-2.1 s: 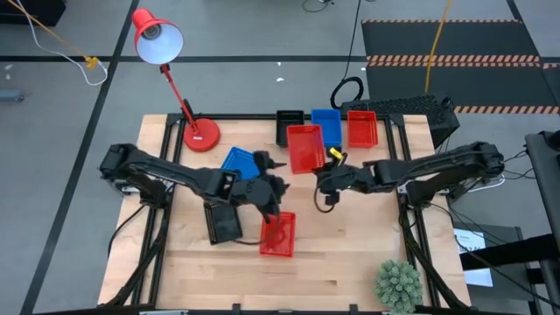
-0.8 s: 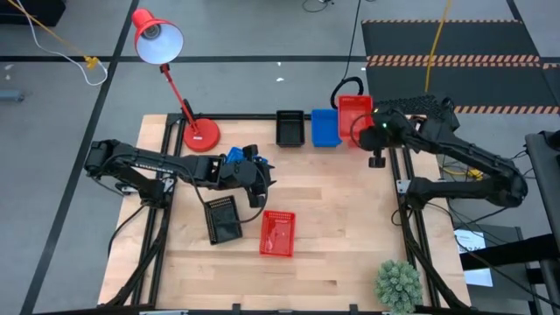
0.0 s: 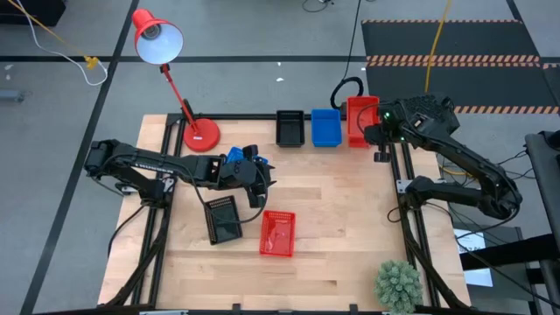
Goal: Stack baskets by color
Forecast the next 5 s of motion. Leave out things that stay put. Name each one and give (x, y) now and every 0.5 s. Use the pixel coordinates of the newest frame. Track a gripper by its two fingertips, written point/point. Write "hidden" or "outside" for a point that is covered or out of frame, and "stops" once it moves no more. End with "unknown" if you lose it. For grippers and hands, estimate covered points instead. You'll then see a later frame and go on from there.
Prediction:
red plastic basket: (363, 117) (362, 122) (361, 123) (361, 128) stops
robot's left gripper: (275, 168)/(276, 180) (275, 169)/(276, 181) (275, 172)/(276, 185) (275, 172)/(276, 185) (275, 172)/(275, 185) (273, 173)/(274, 185) (261, 185)/(263, 197) (243, 208)/(246, 220) (227, 225)/(230, 237) (226, 233)/(228, 245) (226, 235)/(228, 246)
robot's right gripper: (366, 135)/(366, 135) (366, 137)/(366, 137) (367, 137)/(367, 137) (367, 138)/(367, 134) (362, 137)/(363, 132) (345, 144)/(347, 138) (333, 171)/(334, 164) (333, 176)/(333, 169) stops

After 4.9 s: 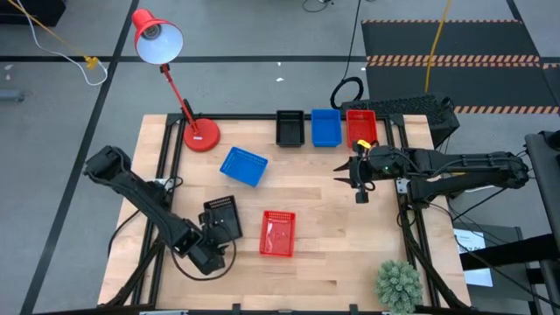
black plastic basket: (223, 220) (223, 222) (226, 219) (258, 179) (286, 130) (291, 121) (291, 123) (291, 125) (290, 129) stops
robot's left gripper: (226, 234)/(228, 246) (226, 242)/(226, 244) (220, 246)/(220, 246) (248, 203)/(248, 203) (280, 150)/(280, 150) (288, 140)/(288, 140) (287, 141)/(287, 141) (288, 141)/(288, 142) (288, 135)/(289, 144) (289, 136)/(290, 145) (284, 144)/(284, 144)

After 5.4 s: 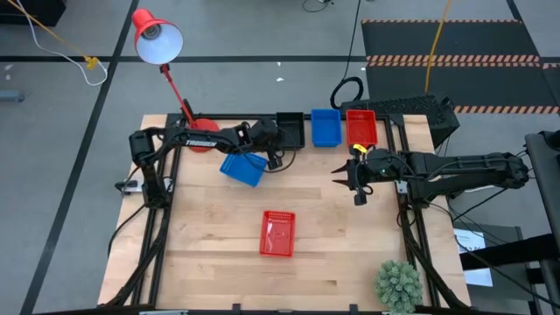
blue plastic basket: (243, 166) (243, 166) (243, 166) (243, 166) (245, 166) (246, 166) (255, 168) (257, 169) (259, 170) (269, 162) (294, 145)
robot's left gripper: (283, 144)/(283, 144) (268, 168)/(268, 169) (247, 175)/(251, 183) (253, 177)/(257, 187) (245, 179)/(246, 189) (244, 180)/(244, 180) (254, 181)/(254, 181) (255, 184)/(255, 184) (255, 185)/(255, 185) (258, 169)/(257, 177) (250, 158)/(253, 172)
robot's right gripper: (332, 179)/(332, 172) (332, 179)/(332, 172) (330, 178)/(330, 171) (329, 179)/(329, 172) (330, 180)/(329, 173) (319, 183)/(318, 176) (284, 189)/(283, 182) (273, 190)/(269, 183) (273, 185)/(270, 180) (275, 182)/(274, 181) (293, 166)/(293, 166)

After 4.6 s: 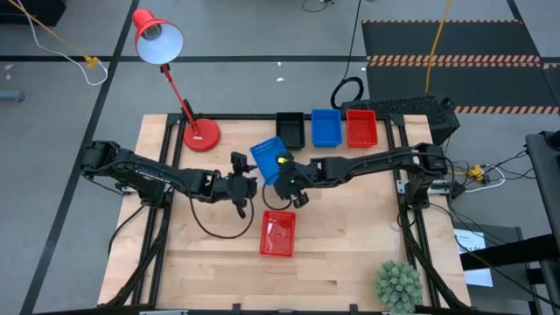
blue plastic basket: (271, 160) (300, 142) (318, 118) (323, 119) (327, 121) (328, 122) (327, 122) (326, 124) stops
robot's left gripper: (257, 167)/(257, 177) (248, 157)/(251, 171) (247, 159)/(250, 169) (247, 158)/(250, 167) (247, 158)/(250, 167) (247, 158)/(250, 167) (247, 158)/(250, 167) (248, 160)/(251, 170) (252, 163)/(254, 173) (258, 180)/(259, 190) (263, 216)/(261, 226)
robot's right gripper: (277, 180)/(277, 179) (298, 162)/(298, 162) (314, 138)/(314, 138) (322, 135)/(322, 134) (323, 136)/(323, 136) (324, 136)/(324, 136) (322, 137)/(322, 137) (323, 137)/(323, 135) (321, 141)/(322, 132) (315, 176)/(315, 165) (320, 203)/(319, 192)

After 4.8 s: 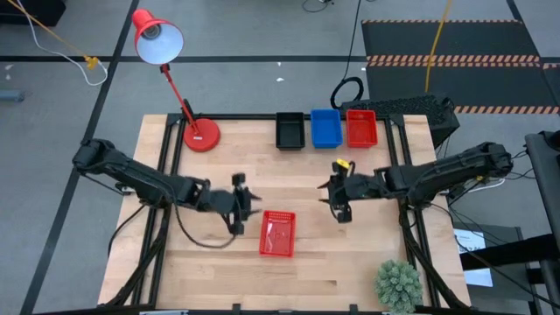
red plastic basket: (277, 234) (277, 234) (277, 234) (280, 228) (286, 215) (298, 188) (299, 182) (300, 176) (306, 169) (312, 162) (319, 155)
robot's left gripper: (262, 198)/(261, 209) (268, 234)/(265, 243) (276, 248)/(274, 260) (271, 244)/(269, 253) (276, 234)/(276, 235) (289, 208)/(289, 208) (291, 189)/(291, 189) (293, 191)/(293, 192) (296, 193)/(295, 194) (296, 182)/(296, 193) (274, 164)/(276, 177)
robot's right gripper: (318, 197)/(318, 187) (320, 202)/(319, 192) (320, 203)/(319, 192) (314, 202)/(313, 192) (310, 201)/(311, 190) (310, 196)/(311, 185) (311, 197)/(312, 186) (306, 198)/(306, 187) (306, 193)/(306, 190) (309, 194)/(309, 193) (327, 177)/(327, 176)

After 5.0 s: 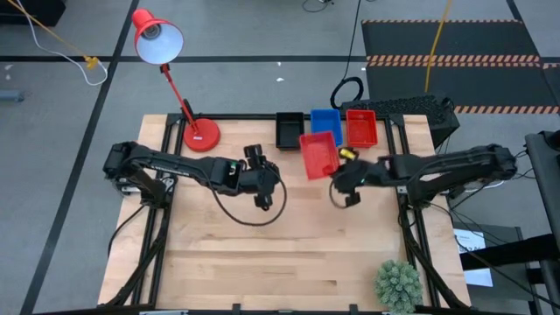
red plastic basket: (319, 155) (336, 128) (346, 119) (352, 119) (358, 118) (363, 118) (361, 122) (361, 127) stops
robot's left gripper: (274, 164)/(276, 177) (265, 160)/(268, 172) (269, 162)/(271, 175) (279, 168)/(280, 181) (279, 168)/(279, 181) (279, 169)/(279, 182) (279, 171)/(279, 184) (280, 172)/(279, 185) (281, 172)/(281, 185) (277, 170)/(277, 177) (274, 181)/(274, 182)
robot's right gripper: (327, 177)/(327, 176) (342, 149)/(342, 148) (350, 137)/(350, 137) (358, 133)/(358, 132) (364, 135)/(364, 135) (368, 134)/(368, 134) (367, 138)/(367, 137) (368, 139)/(368, 133) (363, 138)/(364, 132) (353, 143)/(354, 138) (349, 156)/(349, 156)

